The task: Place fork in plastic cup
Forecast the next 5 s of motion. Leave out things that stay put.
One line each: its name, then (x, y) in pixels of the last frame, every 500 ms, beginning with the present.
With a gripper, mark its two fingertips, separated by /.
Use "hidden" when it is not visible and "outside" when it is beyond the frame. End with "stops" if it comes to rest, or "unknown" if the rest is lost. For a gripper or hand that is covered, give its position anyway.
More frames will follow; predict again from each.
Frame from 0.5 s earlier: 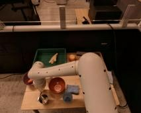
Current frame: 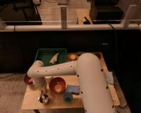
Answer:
metal fork: (41, 95) (41, 94) (42, 93) (43, 92) (44, 92) (45, 91) (46, 90) (47, 89) (47, 88) (48, 87) (51, 87)
robot gripper: (41, 92)/(44, 92) (42, 91)/(45, 91) (43, 90)/(46, 90) (43, 89)/(46, 89) (44, 88)/(47, 88) (45, 87)/(47, 87) (46, 86)/(48, 86) (47, 85)/(49, 85) (47, 84)/(49, 85) (48, 83)/(50, 84) (50, 83)/(52, 84)

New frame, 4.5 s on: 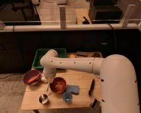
metal fork: (48, 87) (51, 87) (53, 87) (55, 87) (57, 87) (60, 88) (62, 88) (64, 88) (67, 88) (69, 88) (71, 89)
red bowl: (58, 85) (58, 85) (59, 85) (59, 85) (60, 85) (60, 85) (60, 85) (61, 85) (61, 85) stops
robot gripper: (48, 83)/(50, 84) (50, 83)/(52, 84) (53, 84)/(54, 84) (55, 84)/(57, 84) (57, 84)/(59, 84) (59, 84)/(61, 84) (62, 84)/(64, 84) (64, 84)/(66, 84) (66, 84)/(68, 84) (68, 84)/(70, 85) (71, 84)/(73, 85)

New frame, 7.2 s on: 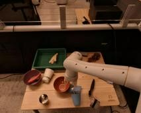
robot gripper: (65, 84)/(75, 86) (62, 84)/(78, 87) stops

